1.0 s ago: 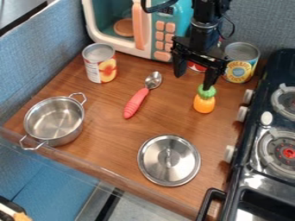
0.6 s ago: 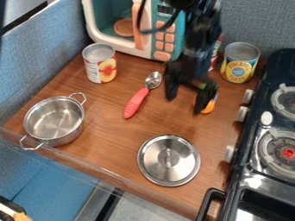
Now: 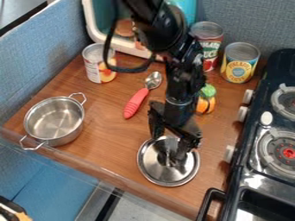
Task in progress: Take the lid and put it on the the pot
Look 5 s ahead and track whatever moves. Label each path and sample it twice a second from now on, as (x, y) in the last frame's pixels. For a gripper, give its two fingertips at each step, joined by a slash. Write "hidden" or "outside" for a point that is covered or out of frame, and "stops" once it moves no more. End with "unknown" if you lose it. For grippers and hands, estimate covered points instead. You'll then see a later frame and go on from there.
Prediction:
silver pot lid: (169, 160) (163, 167) (163, 167) (163, 167) (163, 167) (161, 167) (162, 153) (146, 135) (114, 126) (81, 117) (62, 112)
black robot gripper: (156, 140)/(179, 159) (150, 156)/(173, 171) (147, 148)/(174, 168) (150, 157)/(171, 170) (157, 170)/(168, 172) (157, 167)/(164, 169) (159, 151)/(166, 153) (143, 131)/(149, 133) (111, 122)/(117, 124) (78, 113)/(84, 115) (59, 108)/(65, 109)

